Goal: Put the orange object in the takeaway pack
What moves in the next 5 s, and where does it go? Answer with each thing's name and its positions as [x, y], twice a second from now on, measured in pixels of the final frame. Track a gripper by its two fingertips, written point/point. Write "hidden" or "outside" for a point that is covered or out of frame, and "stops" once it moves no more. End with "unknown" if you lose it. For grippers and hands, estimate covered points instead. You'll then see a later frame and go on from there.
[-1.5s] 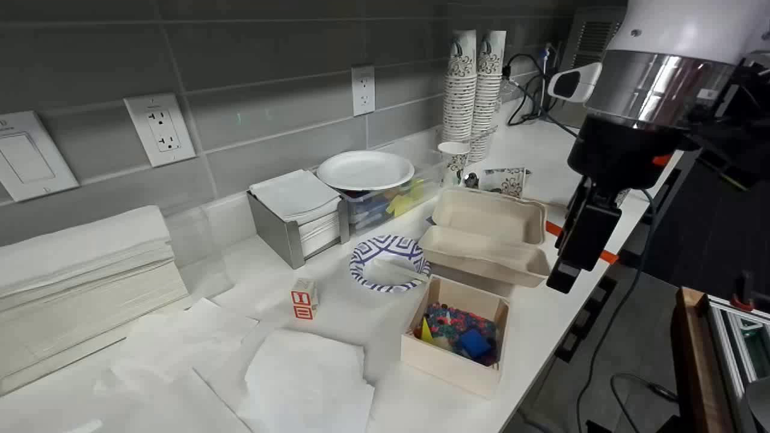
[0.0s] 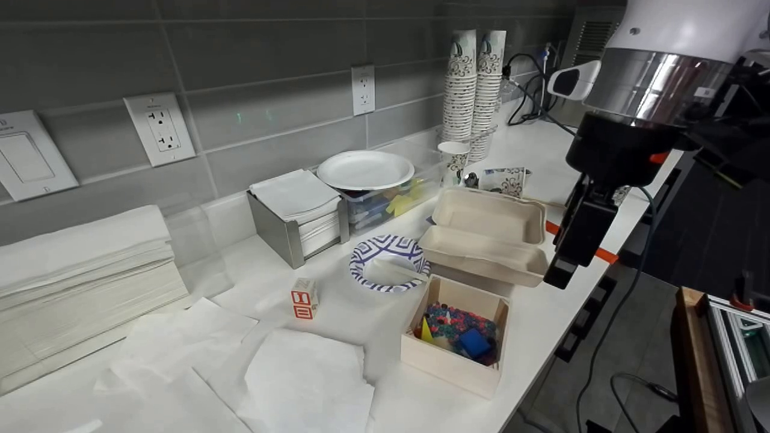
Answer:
long orange strip: [570, 237] [570, 237] [570, 237] [570, 237] [570, 237] [570, 237] [570, 233] [569, 222] [568, 215] [549, 217] [536, 219]
gripper: [559, 247]/[553, 282] [543, 199]/[521, 220] [561, 190]/[534, 202] [579, 189]/[553, 201] [581, 208]/[557, 222] [576, 225]/[554, 239] [563, 231]/[552, 237] [558, 228]/[558, 229] [568, 218]/[568, 218] [528, 230]/[528, 231] [521, 231]/[521, 231]

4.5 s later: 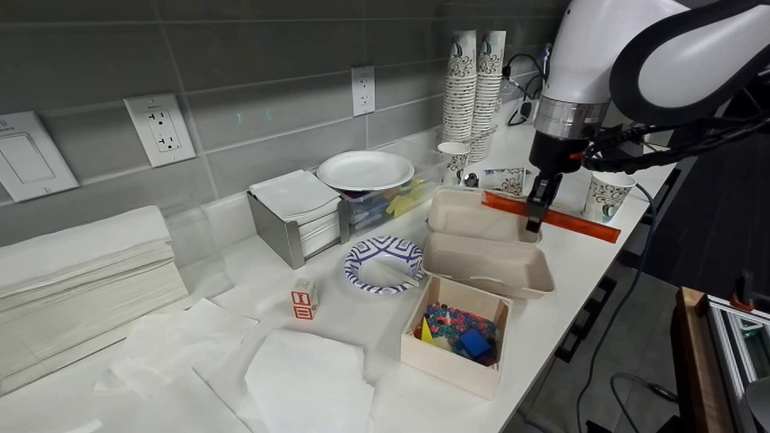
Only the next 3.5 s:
long orange strip: [550, 216] [537, 218] [523, 225] [502, 235] [489, 241] [487, 245] [483, 257] [480, 263]
gripper: [532, 230]/[532, 230] [521, 231]/[521, 231] [510, 236]/[510, 237] [483, 253]/[483, 254] [474, 251]/[474, 251] [473, 255]/[473, 256] [482, 245]/[471, 255] [521, 196]/[501, 218]

